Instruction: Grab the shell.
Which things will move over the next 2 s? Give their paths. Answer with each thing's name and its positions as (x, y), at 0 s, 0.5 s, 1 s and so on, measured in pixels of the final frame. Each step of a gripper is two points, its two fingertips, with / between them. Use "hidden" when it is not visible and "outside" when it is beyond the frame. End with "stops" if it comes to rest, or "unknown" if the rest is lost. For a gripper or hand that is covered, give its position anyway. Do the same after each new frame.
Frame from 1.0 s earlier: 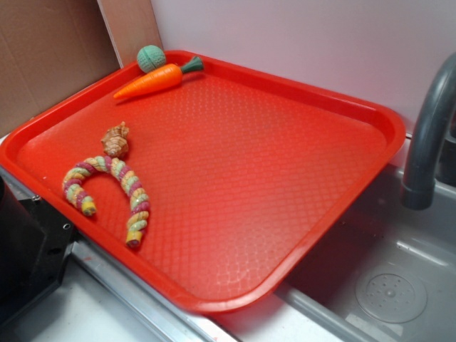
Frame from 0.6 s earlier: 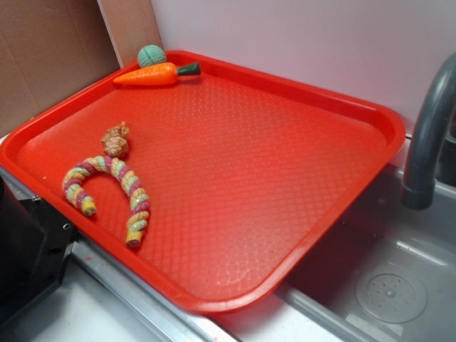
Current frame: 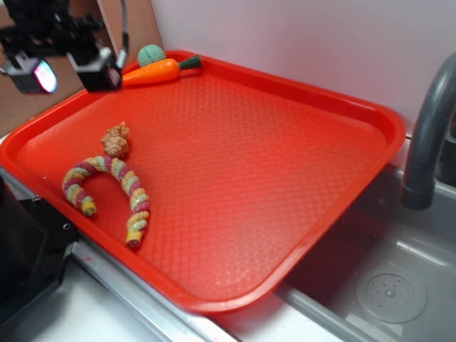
robot's right gripper: (56, 86)/(109, 85) (77, 138)/(124, 143) (111, 155)/(147, 164) (101, 131)/(130, 139) (78, 49)/(105, 59)

